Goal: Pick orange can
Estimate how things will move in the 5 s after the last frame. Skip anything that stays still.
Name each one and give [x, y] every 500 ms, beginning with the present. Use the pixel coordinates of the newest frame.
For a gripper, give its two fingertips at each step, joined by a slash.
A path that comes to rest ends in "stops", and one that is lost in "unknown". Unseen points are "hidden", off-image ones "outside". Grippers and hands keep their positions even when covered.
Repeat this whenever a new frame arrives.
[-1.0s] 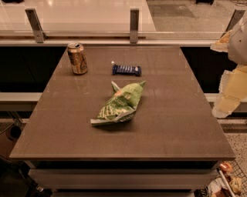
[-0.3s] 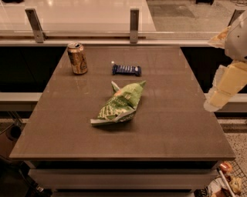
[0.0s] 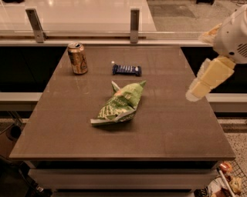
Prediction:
robot gripper: [190, 97]/[199, 38] [160, 85]/[181, 33] [132, 75]/[163, 29] [126, 72]/[158, 29] [121, 69]/[152, 29] [113, 66]/[144, 30] [103, 64]/[131, 33] [93, 64]/[121, 36] [82, 64]/[109, 38] [74, 64]/[100, 39] [70, 63]/[95, 39]

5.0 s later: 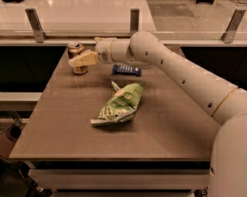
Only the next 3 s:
orange can: [78, 58] [78, 58] [77, 58] [77, 58] [76, 58] [75, 56] [75, 53]
robot gripper: [70, 63]/[95, 39] [67, 64]/[91, 41] [66, 61]/[85, 43] [67, 57]/[80, 46] [66, 56]/[78, 47] [66, 54]/[78, 44] [65, 51]/[77, 41]

